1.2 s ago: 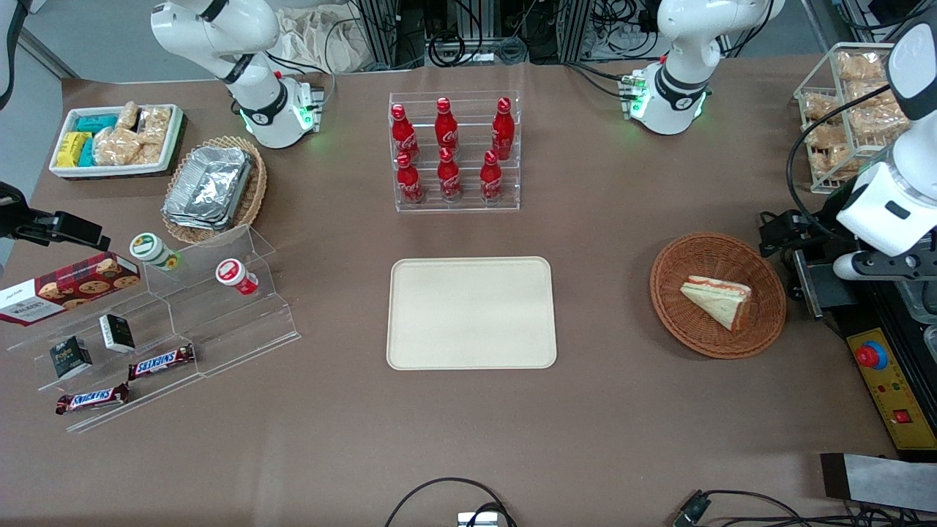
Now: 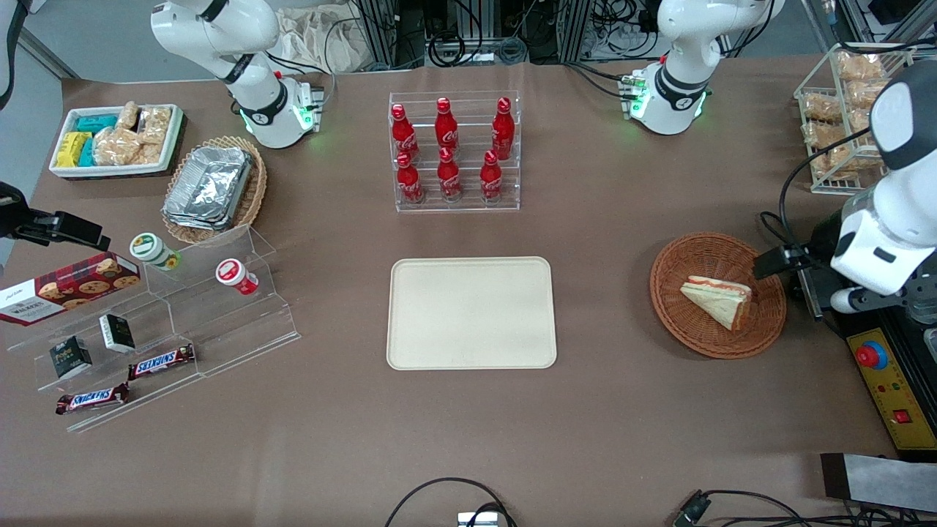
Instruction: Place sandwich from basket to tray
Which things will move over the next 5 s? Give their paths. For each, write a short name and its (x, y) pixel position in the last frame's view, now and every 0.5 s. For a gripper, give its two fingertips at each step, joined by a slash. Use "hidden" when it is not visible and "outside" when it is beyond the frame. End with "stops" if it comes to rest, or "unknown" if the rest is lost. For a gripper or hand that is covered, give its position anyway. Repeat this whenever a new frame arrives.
wrapped triangular sandwich: (719, 300) (719, 300) (719, 300) (719, 300) (719, 300) (718, 299) (718, 300) (722, 302) (753, 306) (740, 308) hidden
gripper: (757, 275)/(809, 264) (730, 310)/(765, 284) (717, 319)/(745, 290) (723, 320)/(750, 291) (722, 318)/(750, 290) (715, 316)/(741, 291) (715, 313)/(735, 294) (727, 308)/(739, 299) (784, 301)/(795, 297) (738, 306)/(750, 305) (625, 310)/(637, 311)

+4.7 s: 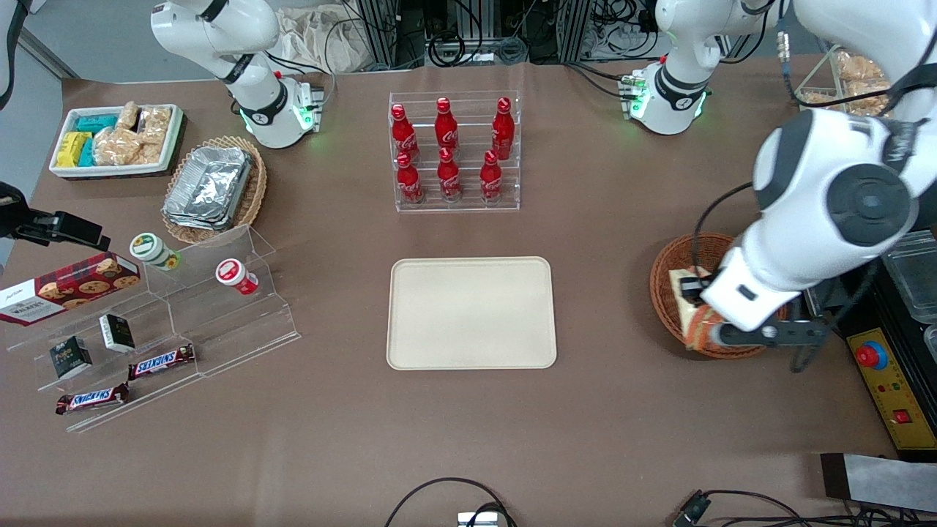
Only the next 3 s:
wrapped triangular sandwich: (697, 307) hidden hidden hidden hidden hidden (531, 324)
gripper: (696, 303)/(708, 303) (578, 320)/(588, 321) (524, 331)/(533, 331) (522, 325)/(530, 325) (521, 321)/(547, 321) (572, 315)/(621, 311) (661, 276)/(714, 271)

